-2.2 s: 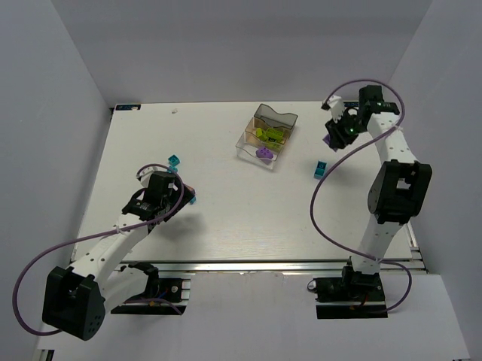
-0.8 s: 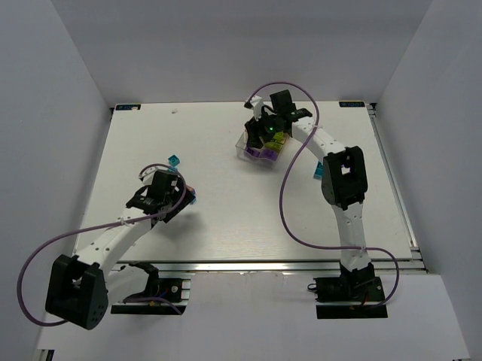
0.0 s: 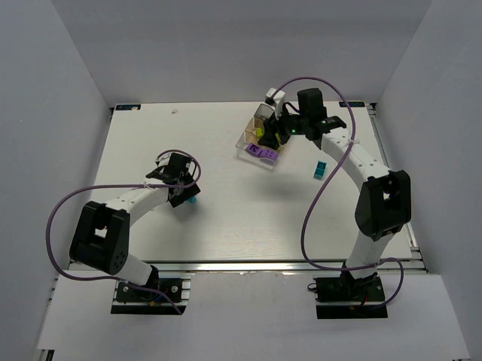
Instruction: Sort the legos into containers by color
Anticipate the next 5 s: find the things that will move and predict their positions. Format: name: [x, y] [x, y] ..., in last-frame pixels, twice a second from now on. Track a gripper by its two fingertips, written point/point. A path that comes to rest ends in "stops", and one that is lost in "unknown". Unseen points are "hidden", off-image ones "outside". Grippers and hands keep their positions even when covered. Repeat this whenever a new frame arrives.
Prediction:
purple lego with orange print: hidden hidden hidden [208, 178] [226, 178] [227, 178] [228, 176] [240, 155] [253, 140] [253, 148] [251, 154]
long teal lego brick: [190, 198] [190, 198] [190, 198] hidden [220, 180] [221, 179] [221, 179] [219, 180] [219, 173] [222, 162] [225, 161]
robot's left gripper: [182, 200]/[195, 193] [183, 201]/[193, 196] [185, 198]/[191, 195] [208, 190]/[213, 188] [222, 190]/[227, 189] [223, 189]/[228, 189] [222, 190]/[227, 189] [216, 194]/[221, 193] [219, 179]/[224, 178] [223, 170]/[228, 168] [225, 169]/[230, 169]
robot's right gripper: [258, 142]/[265, 131] [259, 141]/[267, 131] [259, 142]/[266, 132] [241, 163]/[249, 160] [226, 175]/[236, 178] [223, 180]/[232, 183] [224, 181]/[229, 183] [243, 161]/[248, 160] [258, 144]/[263, 139] [259, 151]/[268, 141] [255, 142]/[266, 136]

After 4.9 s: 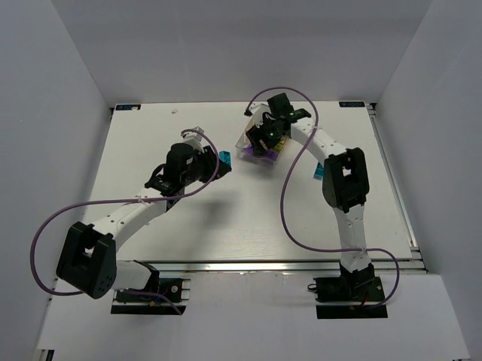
long teal lego brick: [224, 159] [225, 167] [241, 173] [242, 174] [240, 173] [239, 168] [238, 157] hidden hidden [276, 121] [276, 121]
robot's left gripper: [225, 168]/[230, 167] [225, 175]/[230, 175] [242, 180]/[244, 182] [242, 181]/[244, 183] [241, 180]/[244, 181] [236, 176]/[242, 180] [214, 175]/[230, 176] [185, 181]/[207, 175] [179, 188]/[201, 181] [174, 191]/[196, 183] [166, 190]/[189, 181]
robot's right gripper: [255, 154]/[265, 143] [246, 149]/[254, 148] [248, 160]/[245, 152] [243, 163]/[238, 156] [238, 173]/[234, 167] [236, 169]/[234, 166] [245, 123]/[248, 120] [275, 118]/[280, 115] [283, 115]/[287, 111] [278, 124]/[292, 112] [281, 122]/[288, 113]

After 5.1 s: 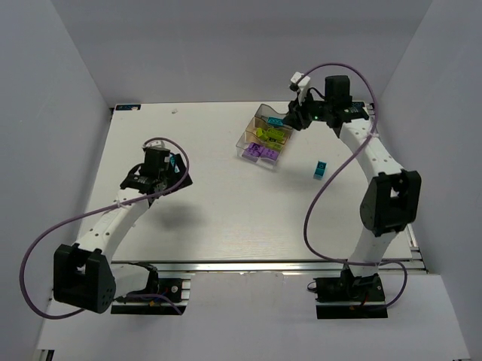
small teal lego brick: [172, 171] [172, 171] [172, 171] [171, 171] [172, 172] [191, 164] [252, 115] [270, 107] hidden hidden [264, 119]
robot's left gripper: [165, 189]/[187, 180] [164, 182]/[179, 175] [158, 176]/[175, 173] [160, 173]/[174, 173] [166, 169]/[175, 169] [188, 160]/[195, 159] [254, 111]/[260, 110] [266, 102]/[272, 102] [266, 108]/[272, 108] [262, 108]/[271, 107] [244, 102]/[256, 101]
robot's right gripper: [281, 122]/[284, 116] [273, 157]/[277, 150] [272, 154]/[276, 148] [272, 155]/[276, 148] [272, 155]/[276, 148] [283, 139]/[283, 139] [303, 127]/[303, 127] [305, 134]/[305, 134] [305, 138]/[305, 138] [306, 140]/[307, 139] [310, 139]/[325, 133]

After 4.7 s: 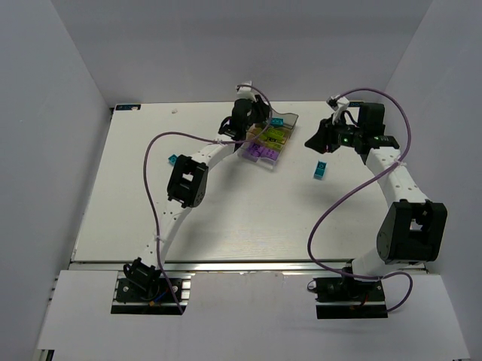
tall teal lego brick: [320, 170] [320, 170] [320, 170] [320, 170] [307, 133] [291, 106] [285, 111] [285, 120] [285, 124] stops
robot's left gripper: [263, 108]/[269, 107] [218, 104]/[240, 100] [168, 163]/[190, 153] [161, 179]/[182, 166] [158, 186]/[178, 173] [156, 191]/[176, 177] [156, 193]/[177, 179] [157, 193]/[177, 179] [159, 189]/[179, 175] [162, 180]/[172, 174] [165, 167]/[181, 161]
robot's right gripper: [305, 143]/[311, 140] [309, 147]/[330, 144] [310, 162]/[331, 164] [315, 170]/[324, 171] [308, 152]/[316, 152] [288, 109]/[295, 107] [285, 114]/[291, 112] [280, 118]/[297, 110] [283, 119]/[291, 108] [286, 154]/[291, 147] [286, 160]/[292, 153]

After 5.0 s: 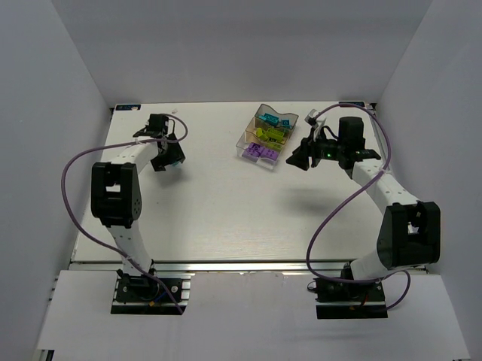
small teal lego brick: [174, 160] [175, 161] [176, 161] [207, 164] [229, 174] [235, 181] [236, 182] [236, 182] [238, 172] hidden hidden
robot's left gripper: [165, 169]/[180, 162] [168, 167]/[181, 161] [170, 163]/[178, 159] [202, 169]/[209, 166] [232, 181]/[237, 183] [232, 183]/[238, 186] [233, 183]/[239, 186] [233, 183]/[240, 186] [224, 174]/[241, 181] [205, 183]/[226, 184] [196, 196]/[217, 193]
robot's right gripper: [286, 160]/[292, 153] [286, 160]/[293, 153] [286, 161]/[292, 154] [268, 155]/[274, 151] [242, 169]/[251, 172] [235, 175]/[244, 178] [234, 180]/[241, 182] [233, 181]/[237, 182] [234, 175]/[238, 176] [277, 127]/[282, 126] [282, 115]/[287, 113]

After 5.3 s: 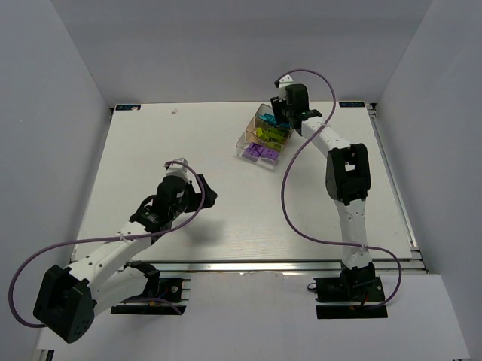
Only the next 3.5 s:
robot's left gripper: [194, 197]/[215, 194] [192, 198]/[213, 194] [191, 188]/[212, 181] [190, 190]/[213, 184] [198, 184]/[220, 181] [201, 184]/[222, 180] [199, 176]/[220, 171] [198, 173]/[220, 169]
robot's right gripper: [278, 116]/[289, 112] [265, 128]/[280, 116] [298, 152]/[315, 142] [322, 149]/[345, 141] [325, 131]/[348, 124] [322, 135]/[345, 129] [329, 138]/[353, 133] [329, 145]/[354, 140]

